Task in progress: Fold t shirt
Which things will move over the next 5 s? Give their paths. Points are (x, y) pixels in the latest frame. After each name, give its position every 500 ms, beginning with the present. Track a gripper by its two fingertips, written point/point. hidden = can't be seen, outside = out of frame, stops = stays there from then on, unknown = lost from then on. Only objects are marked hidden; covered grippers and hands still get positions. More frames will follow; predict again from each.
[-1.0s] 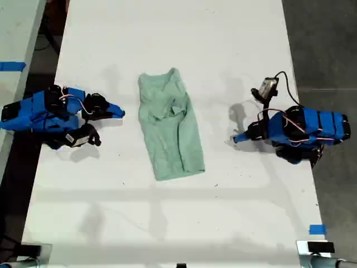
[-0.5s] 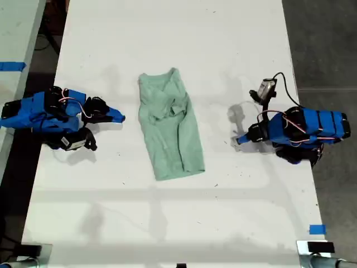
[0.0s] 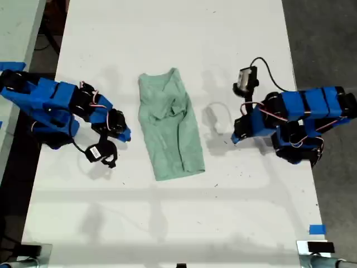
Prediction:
light green t-shirt: (170, 126) (170, 126) (170, 126) (170, 126) (170, 126) (169, 125) (167, 111) (166, 101) (165, 96) stops
robot's left gripper: (127, 139)/(127, 139) (150, 150)/(150, 150) (155, 160)/(164, 159) (150, 160)/(159, 161) (155, 163)/(158, 163) (153, 161)/(153, 161) (159, 127)/(159, 127) (142, 92)/(142, 92) (144, 93)/(145, 93) (142, 80)/(152, 77) (118, 66)/(124, 61)
robot's right gripper: (238, 140)/(237, 140) (215, 154)/(215, 154) (207, 165)/(194, 168) (207, 166)/(195, 169) (206, 166)/(196, 168) (201, 162)/(199, 163) (191, 122)/(190, 122) (184, 79)/(183, 80) (185, 81)/(184, 82) (194, 71)/(177, 73) (242, 53)/(228, 49)

